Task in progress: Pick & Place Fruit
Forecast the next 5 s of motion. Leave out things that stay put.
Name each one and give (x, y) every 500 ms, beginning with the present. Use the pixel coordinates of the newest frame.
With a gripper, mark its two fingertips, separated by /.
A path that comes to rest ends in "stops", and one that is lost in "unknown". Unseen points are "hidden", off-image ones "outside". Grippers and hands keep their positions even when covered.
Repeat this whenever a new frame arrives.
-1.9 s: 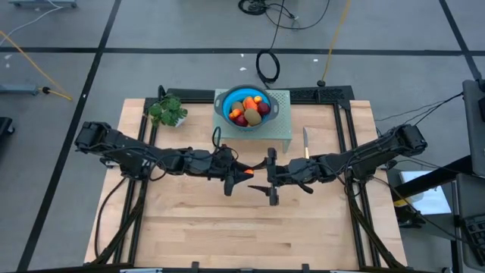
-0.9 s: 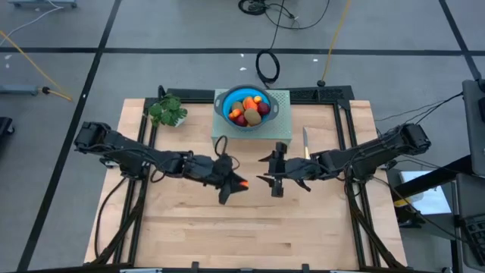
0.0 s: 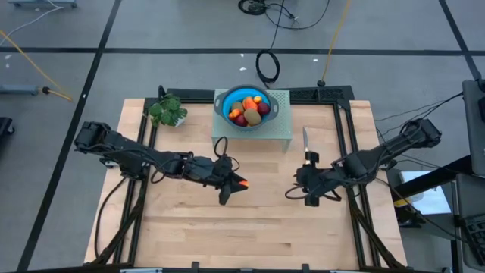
small orange fruit: (243, 184) (242, 173) (241, 151) (239, 124) (237, 99) (240, 90) (246, 89) (246, 86) (247, 90) (244, 94) (242, 97)
robot's left gripper: (247, 182)/(248, 188) (247, 173)/(249, 179) (242, 148)/(244, 155) (241, 119)/(244, 126) (237, 94)/(241, 100) (237, 83)/(241, 89) (246, 85)/(249, 91) (245, 79)/(248, 86) (248, 87)/(250, 93) (242, 94)/(245, 99) (240, 94)/(243, 99)
robot's right gripper: (293, 183)/(294, 176) (302, 191)/(302, 190) (306, 197)/(306, 197) (308, 197)/(308, 197) (310, 195)/(310, 195) (310, 195)/(310, 195) (305, 185)/(305, 185) (298, 160)/(298, 160) (298, 153)/(298, 153) stops

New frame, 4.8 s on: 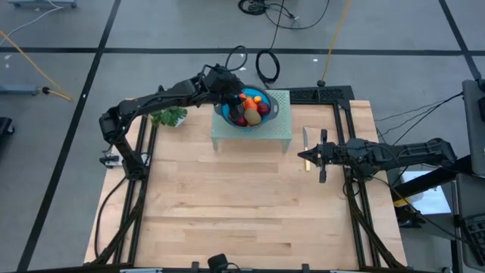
robot's left gripper: (242, 94)/(244, 99) (240, 95)/(243, 100) (239, 94)/(243, 103) (241, 84)/(246, 93) (238, 86)/(244, 95) (241, 91)/(246, 101) (240, 101)/(241, 104) (240, 115)/(240, 115) (232, 129)/(232, 129) (211, 137)/(211, 138) (193, 147)/(193, 147)

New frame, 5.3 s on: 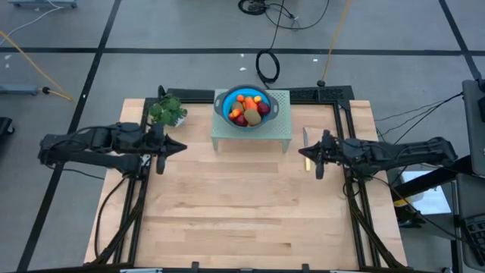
robot's left gripper: (188, 147)/(188, 147) (184, 147)/(184, 147) (185, 150)/(185, 150) (185, 151)/(185, 151) (178, 148)/(178, 148) stops
robot's right gripper: (298, 150)/(298, 150) (304, 149)/(304, 149) (308, 150)/(308, 150) (308, 156)/(308, 156) (311, 158)/(311, 158) (313, 160)/(313, 160) (314, 163)/(314, 163) (314, 166)/(316, 165) (310, 166)/(318, 162) (304, 163)/(313, 159) (304, 160)/(313, 157)

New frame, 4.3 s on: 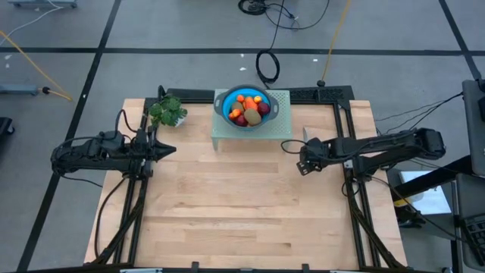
knife with wooden handle: (306, 149) (306, 149) (306, 149) (306, 149) (306, 149) (308, 149) (306, 149) (307, 146) (306, 134) (299, 120) (298, 114)
robot's right gripper: (308, 164)/(317, 160) (305, 162)/(313, 158) (304, 159)/(313, 157) (304, 162)/(313, 159) (308, 163)/(314, 162) (309, 163)/(312, 163) (307, 160)/(310, 160) (305, 156)/(308, 156) (305, 147)/(307, 148) (297, 133)/(298, 134) (296, 124)/(297, 125)

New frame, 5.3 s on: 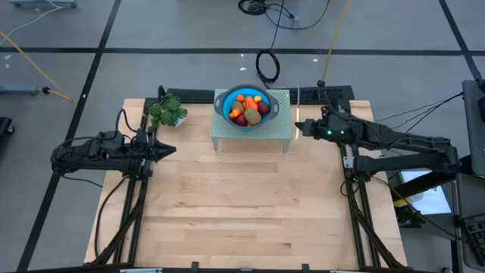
knife with wooden handle: (298, 110) (295, 110) (290, 111) (286, 111) (282, 111) (280, 111) stops
robot's right gripper: (295, 124)/(297, 124) (295, 123)/(297, 123) (288, 127)/(291, 128) (283, 126)/(286, 127) (280, 122)/(283, 122) (278, 122)/(281, 122) (278, 120)/(281, 121) (277, 118)/(281, 120) (281, 117)/(283, 117) (289, 116)/(289, 116) (294, 117)/(294, 117)

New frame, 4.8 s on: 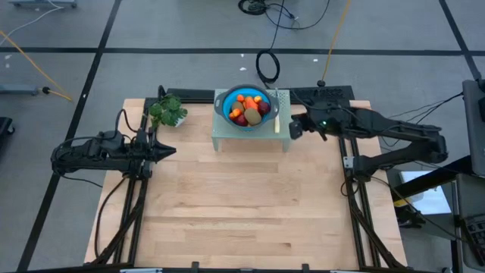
robot's left gripper: (177, 150)/(177, 151) (177, 150)/(177, 151) (177, 150)/(177, 151) (177, 150)/(177, 151) (177, 150)/(177, 151) (177, 150)/(177, 151) (178, 152)/(178, 154) (188, 161)/(188, 162) stops
robot's right gripper: (292, 117)/(292, 117) (295, 123)/(295, 123) (301, 135)/(301, 135) (310, 142)/(310, 142) (313, 157)/(313, 157) (309, 161)/(309, 161) (307, 164)/(307, 164) stops

